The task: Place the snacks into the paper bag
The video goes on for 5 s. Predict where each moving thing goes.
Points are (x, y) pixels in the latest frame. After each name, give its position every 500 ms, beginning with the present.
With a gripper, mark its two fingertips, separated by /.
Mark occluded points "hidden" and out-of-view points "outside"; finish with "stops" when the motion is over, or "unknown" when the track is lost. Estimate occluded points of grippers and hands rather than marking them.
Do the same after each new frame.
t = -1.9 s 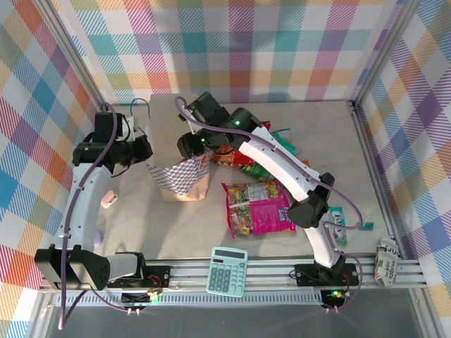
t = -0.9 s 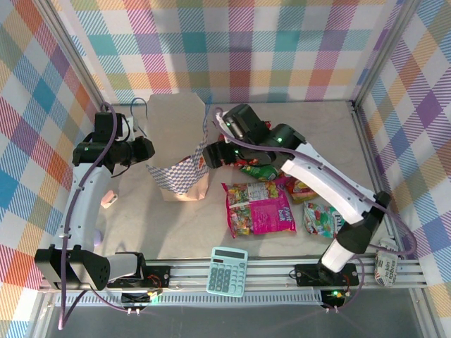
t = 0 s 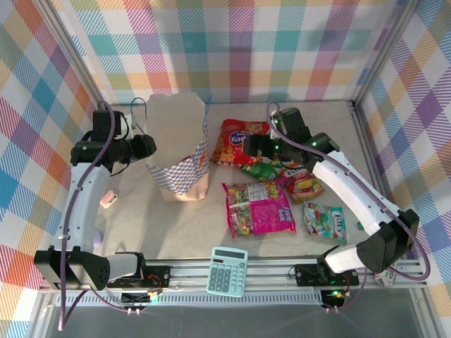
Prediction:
robot's left gripper: (143, 150)/(152, 146) (138, 147)/(149, 142) (140, 145)/(151, 140) (140, 136)/(149, 132) stops
robot's right gripper: (248, 147)/(271, 149) (254, 143)/(274, 151) (250, 137)/(268, 146) (248, 136)/(265, 145) (245, 140)/(261, 149) (241, 139)/(256, 148) (241, 141)/(254, 149) (244, 142)/(249, 145) (247, 141)/(249, 142) (250, 137)/(251, 138) (249, 135)/(250, 135)

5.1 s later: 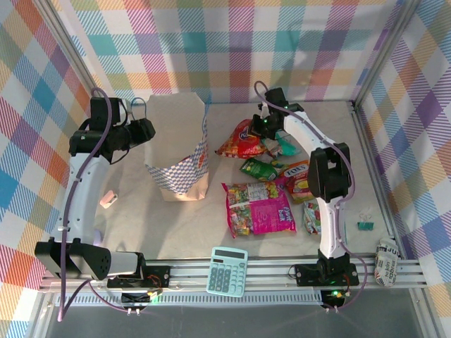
red chips bag: (245, 139) (250, 127) (255, 116) (261, 106) (268, 102) (269, 101) (240, 99) (221, 96) (199, 96) (182, 96) (178, 102)
robot's right gripper: (249, 134)/(250, 134) (248, 124)/(249, 124) (252, 108)/(252, 108) (266, 102)/(266, 102) (273, 100)/(273, 99) (272, 100)/(273, 100) (241, 96)/(241, 96) (220, 95)/(221, 95) (199, 93)/(199, 93) (183, 91)/(183, 91) (183, 93)/(183, 93)

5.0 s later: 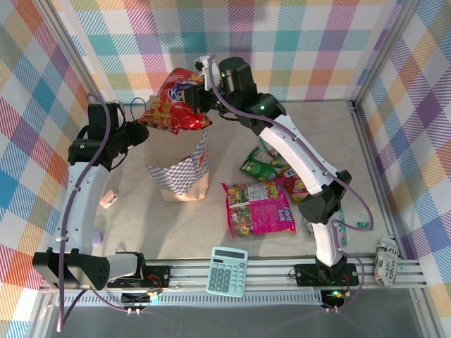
red chips bag: (178, 102) (182, 107) (185, 111) (182, 121) (177, 126) (174, 131) (171, 133) (170, 134) (173, 139) (183, 146) (184, 146)
robot's right gripper: (183, 93)/(183, 93) (190, 95)/(191, 95) (185, 104)/(186, 104) (178, 119)/(178, 119) (174, 122)/(174, 121) (170, 124)/(170, 124) (166, 126)/(166, 125) (164, 128)/(165, 128) (168, 135)/(168, 135) (171, 139)/(177, 134) (175, 131)/(183, 125)

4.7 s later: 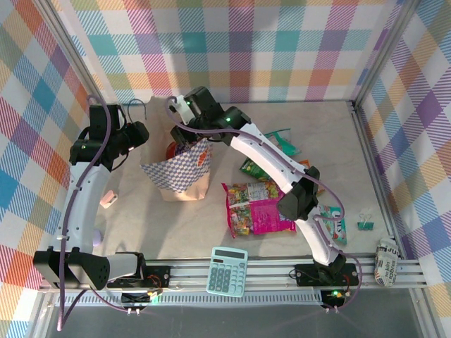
robot's left gripper: (133, 136)/(142, 131) (133, 136)/(142, 131) (133, 136)/(143, 131) (132, 139)/(143, 133) (131, 141)/(142, 136) (131, 143)/(144, 137) stops
robot's right gripper: (175, 135)/(183, 129) (175, 126)/(183, 120) (186, 129)/(195, 122) (221, 132)/(233, 126) (248, 136)/(260, 134) (269, 147)/(285, 149) (292, 161)/(308, 170) (307, 177)/(318, 192) (315, 183)/(325, 200) (320, 194)/(329, 215) (315, 213)/(322, 235)

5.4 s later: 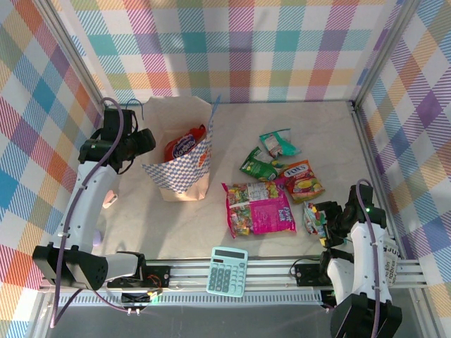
teal Fox's candy packet: (325, 221) (325, 221) (323, 220) (324, 221) (321, 211) (320, 192) (317, 173) (297, 151) (277, 127) (256, 111) (236, 103)
robot's left gripper: (130, 147)/(148, 140) (129, 147)/(148, 140) (129, 148)/(148, 141) (131, 148)/(150, 141) (133, 148)/(151, 141) (132, 145)/(151, 138) (134, 140)/(153, 134) (135, 139)/(149, 134) (131, 134)/(139, 131) stops
robot's right gripper: (315, 213)/(321, 237) (313, 217)/(320, 240) (312, 217)/(317, 240) (312, 223)/(317, 238) (316, 217)/(318, 220) (320, 204)/(321, 205) (317, 182)/(318, 183) (298, 160)/(300, 161) (281, 142)/(283, 143) (258, 124)/(260, 124) (240, 118)/(242, 117)

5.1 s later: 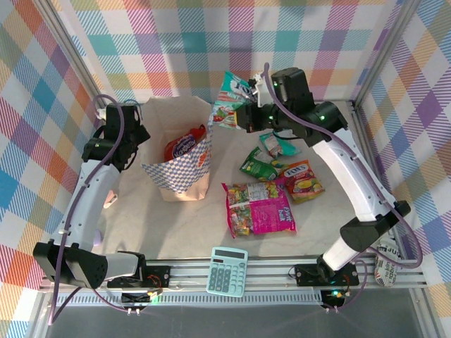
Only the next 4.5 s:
teal Fox's candy packet: (232, 101) (210, 99) (198, 104) (185, 108) (179, 118) (177, 124) (178, 128) (178, 133) (181, 142) (184, 150)
robot's right gripper: (236, 117)/(237, 117) (212, 115)/(214, 115) (198, 118)/(200, 117) (189, 123)/(191, 123) (182, 131)/(183, 130) (181, 136)/(182, 136) (181, 141)/(183, 141) (181, 145)/(183, 144) (180, 143)/(187, 141) (191, 144)/(198, 140)

